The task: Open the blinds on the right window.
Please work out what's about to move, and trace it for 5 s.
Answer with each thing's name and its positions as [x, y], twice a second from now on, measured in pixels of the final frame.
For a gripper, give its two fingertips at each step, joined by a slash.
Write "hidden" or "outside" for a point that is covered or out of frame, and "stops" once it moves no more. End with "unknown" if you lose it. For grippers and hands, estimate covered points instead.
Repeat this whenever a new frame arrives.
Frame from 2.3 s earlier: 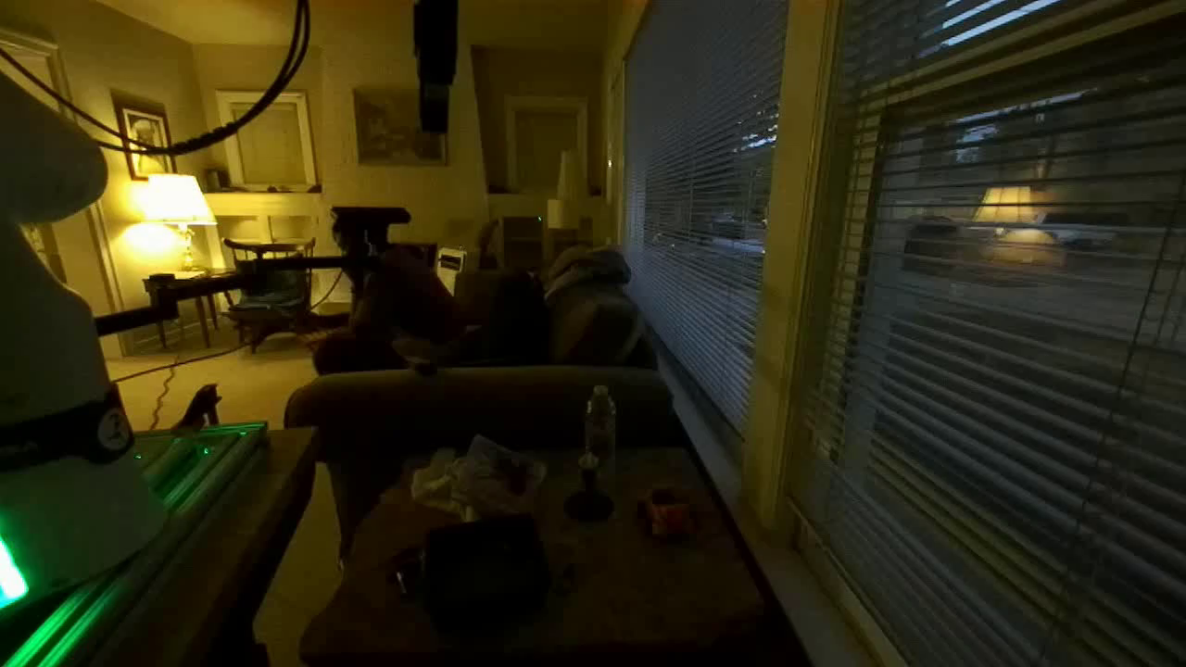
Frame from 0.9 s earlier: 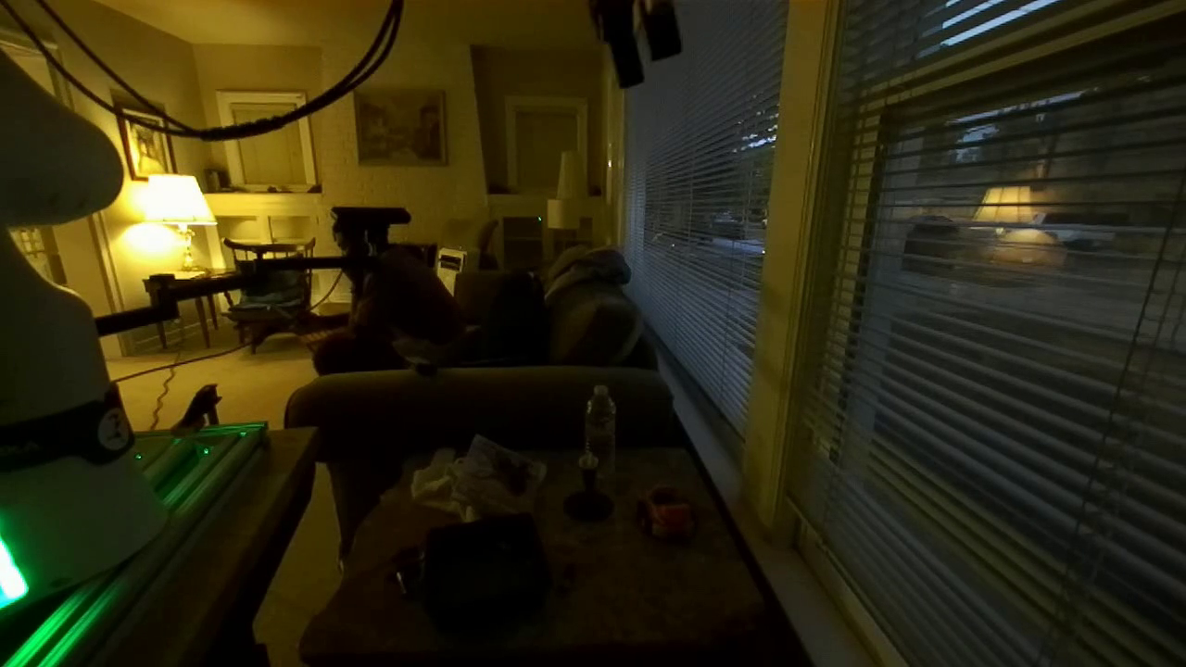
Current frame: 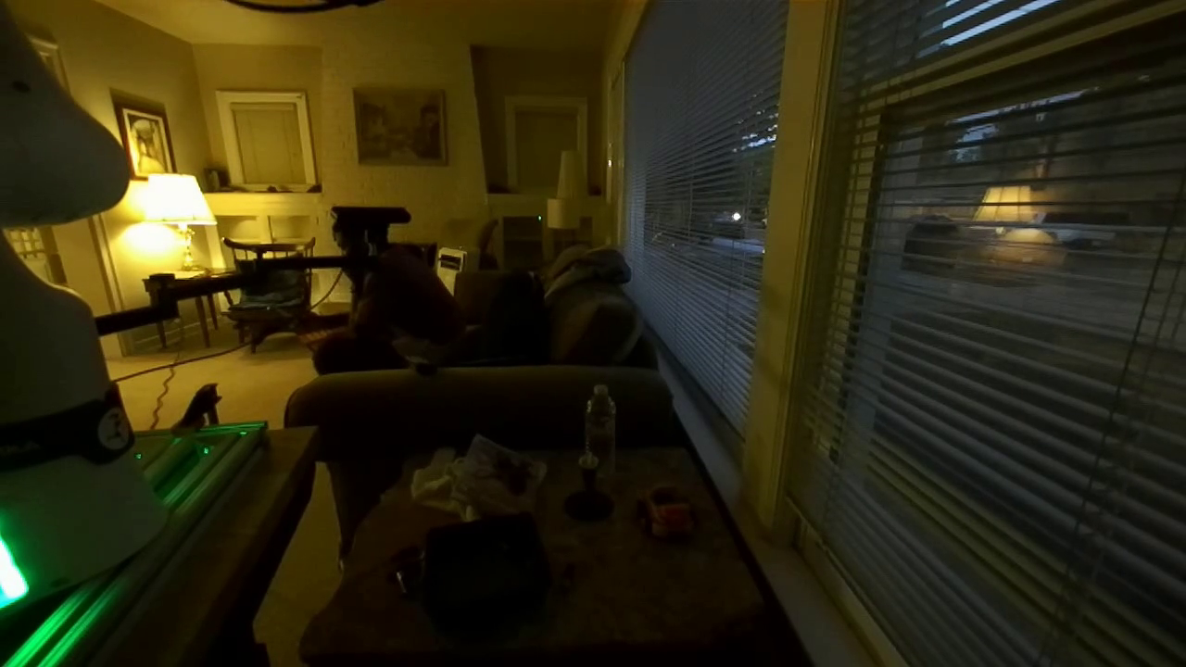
thin white pull cord: hidden hidden hidden hidden hidden hidden hidden hidden hidden [1108, 37] [1134, 115]

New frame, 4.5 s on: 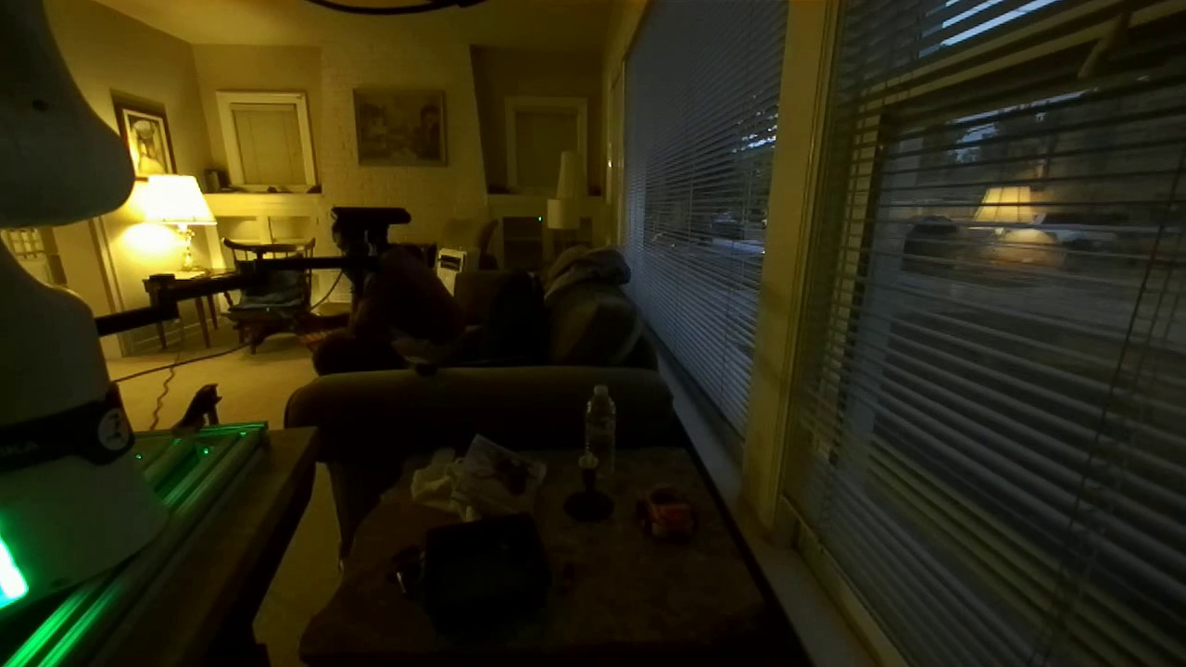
white slatted window blinds: [1003, 319] [1010, 296] [1013, 238] [1014, 178] [1014, 132] [1014, 118] stops
thin white pull cord: [1108, 37] [1129, 123] [1051, 240] [963, 317] [926, 343] [976, 358] [1074, 393] [1142, 438] [1155, 468] [1166, 511] [1153, 468]
gripper: outside outside [1141, 36]/[1137, 37] [984, 272]/[981, 272] [899, 427]/[897, 426] [874, 468]/[872, 467] [898, 468]/[851, 445] [1032, 155]/[896, 204] outside outside outside

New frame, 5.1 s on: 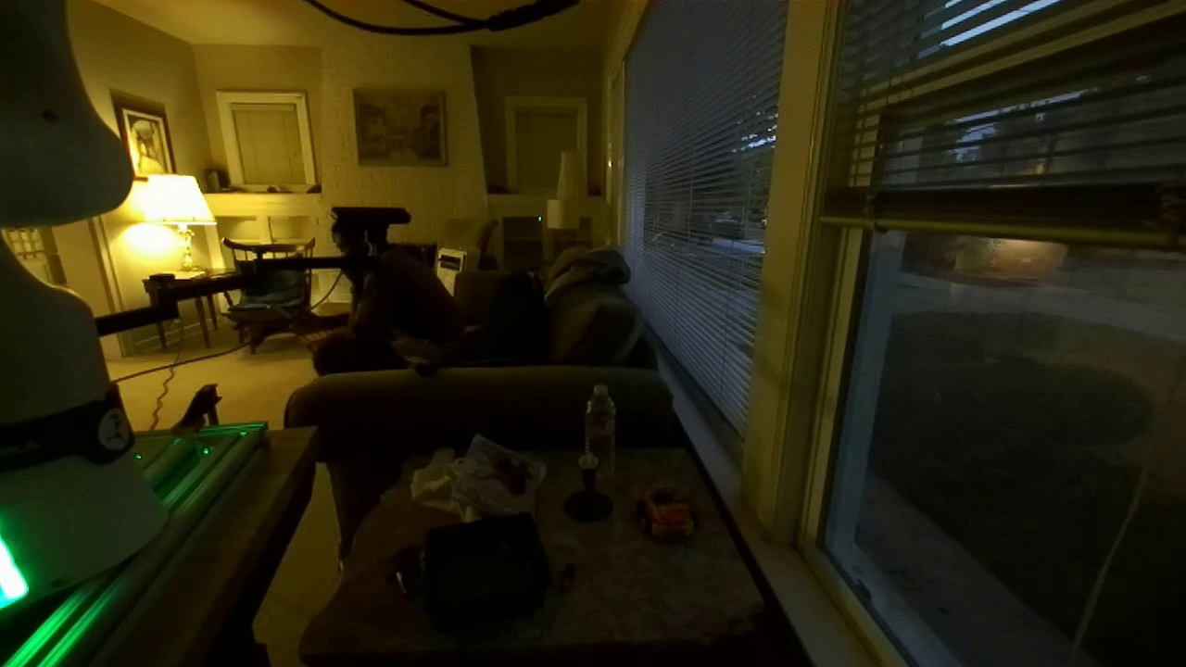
thin white pull cord: [1145, 445] [1152, 479] [1158, 501] [1147, 474] [1144, 459] [1159, 506] [1149, 465] [1153, 482] [1156, 486] [1160, 491] [1150, 462]

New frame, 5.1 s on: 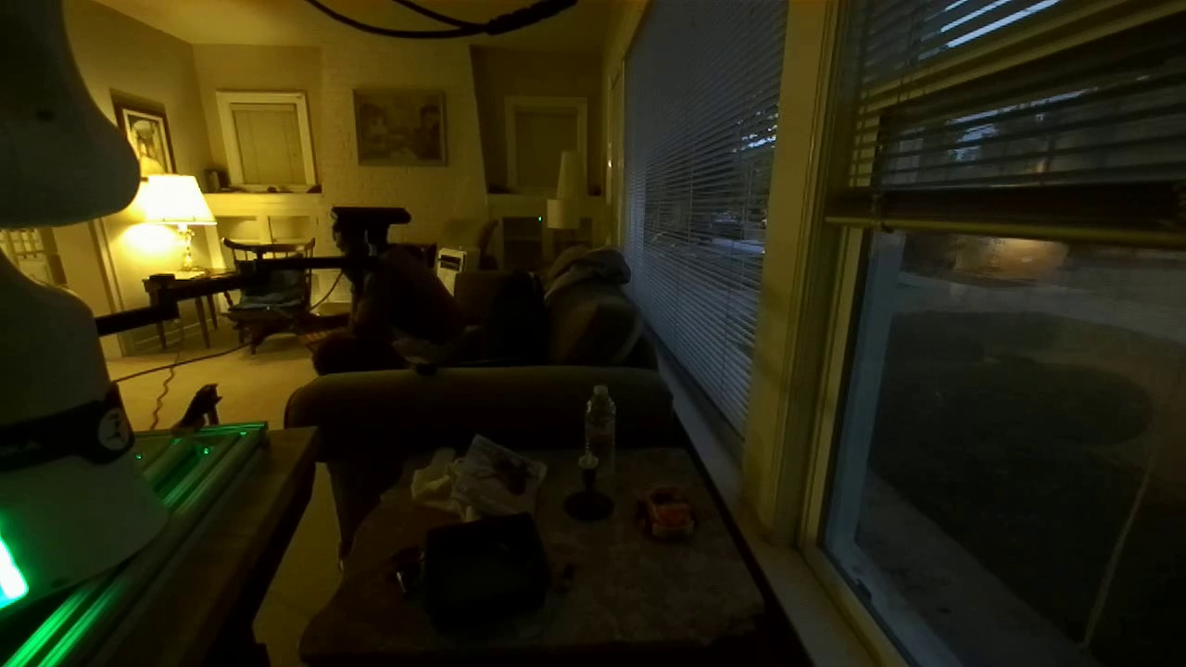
white slatted window blinds: [1014, 119] [1005, 117] [995, 114] [1011, 94] [1010, 81] [1006, 73] [1001, 64] [977, 44] [908, 24] hidden hidden
thin white pull cord: [1147, 454] [1126, 384] [1113, 350] [1049, 335] [1047, 333] [1042, 333] [1036, 333] [1027, 333] [1018, 333] [992, 333] [966, 333]
gripper: outside outside outside outside outside outside outside outside [1125, 28]/[1121, 30] [1053, 203]/[1050, 204] [995, 344]/[992, 343]

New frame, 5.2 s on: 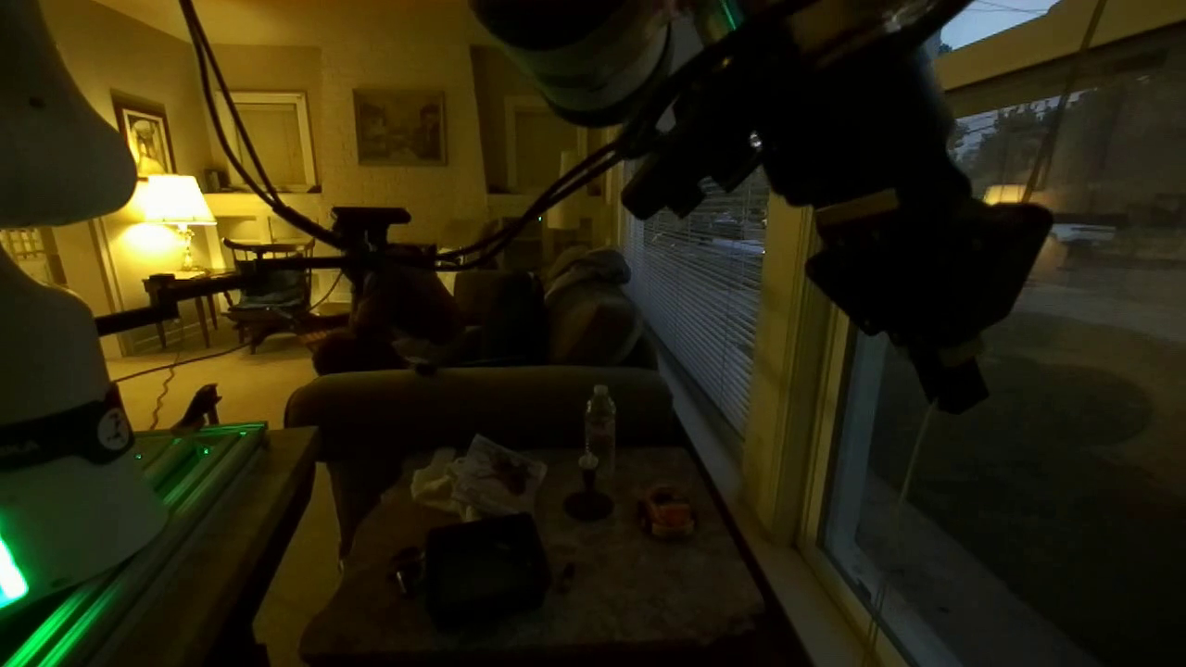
thin white pull cord: [956, 333] [956, 338] [1108, 408] [1117, 390] [1129, 426] [1147, 478] [1117, 426] [1132, 449] [1147, 472] [1155, 487] [1143, 472]
gripper: [962, 402]/[960, 401] [888, 505]/[886, 504] [799, 664]/[758, 616] [995, 480]/[859, 439] [1176, 69]/[977, 154] outside outside outside outside outside outside

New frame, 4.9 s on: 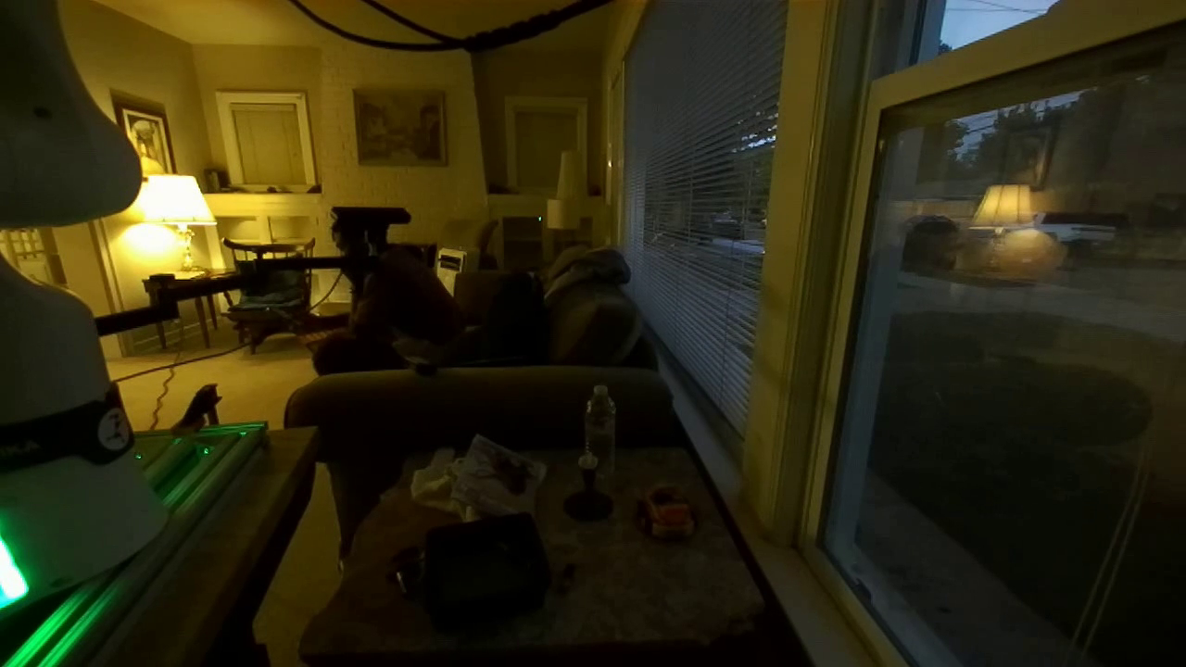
thin white pull cord: [1142, 472] [1147, 472] [1139, 431] [1131, 387] [1123, 343] [1091, 335] [1125, 428] [1144, 478] [1127, 450] [1127, 452] [1140, 472]
gripper: outside outside outside outside outside outside [1144, 188]/[1097, 197] [1138, 255]/[1002, 268] [1150, 63]/[962, 136] outside outside

